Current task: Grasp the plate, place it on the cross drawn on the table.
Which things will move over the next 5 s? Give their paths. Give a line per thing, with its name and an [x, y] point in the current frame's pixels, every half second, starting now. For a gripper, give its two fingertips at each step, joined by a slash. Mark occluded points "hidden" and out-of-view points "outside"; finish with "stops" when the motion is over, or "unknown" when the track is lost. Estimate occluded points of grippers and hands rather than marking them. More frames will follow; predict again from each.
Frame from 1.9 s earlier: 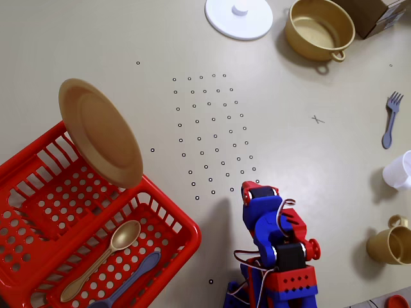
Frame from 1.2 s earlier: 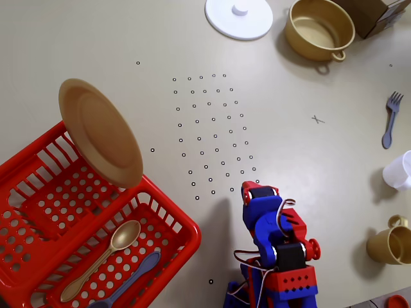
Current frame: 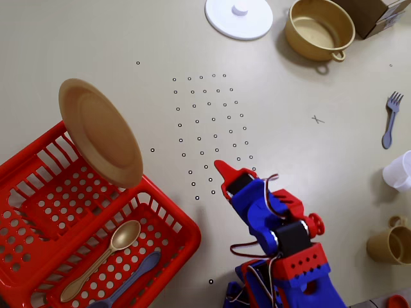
tan plate: [101, 133] [101, 133] [101, 133] [100, 133] [98, 135] [97, 136] [99, 140] [97, 141] [109, 119] [153, 75] [200, 48]
red and blue gripper: [215, 161]/[235, 180] [165, 147]/[199, 151] [128, 148]/[169, 140] [115, 152]/[153, 141] [113, 152]/[143, 142] [111, 152]/[132, 142] [111, 149]/[124, 144] [107, 138]/[115, 137] [122, 109]/[130, 111] [177, 69]/[183, 74] [229, 47]/[234, 53]

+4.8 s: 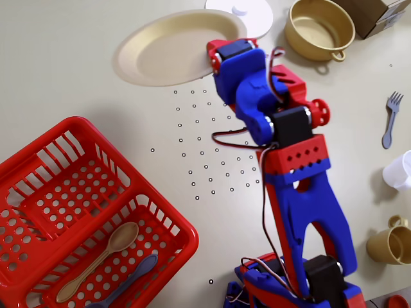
tan plate: [180, 48] [235, 47] [298, 46] [323, 71] [326, 81] [329, 90] [330, 99] [323, 110] [312, 101] stops
red and blue gripper: [209, 45]/[215, 51] [263, 48]/[266, 54] [324, 50]/[324, 57] [345, 71]/[343, 77] [347, 80]/[345, 86] [348, 89]/[346, 94] [347, 98]/[345, 103] [333, 118]/[331, 124] [329, 117]/[326, 132] [309, 125]/[305, 136] [288, 133]/[284, 140]

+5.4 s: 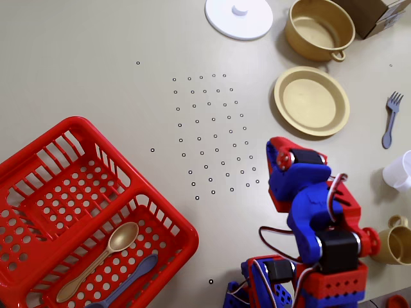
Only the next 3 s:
red and blue gripper: [272, 139]/[268, 143] [256, 161]/[252, 165] [249, 174]/[247, 178] [245, 177]/[243, 181] [241, 180]/[239, 185] stops

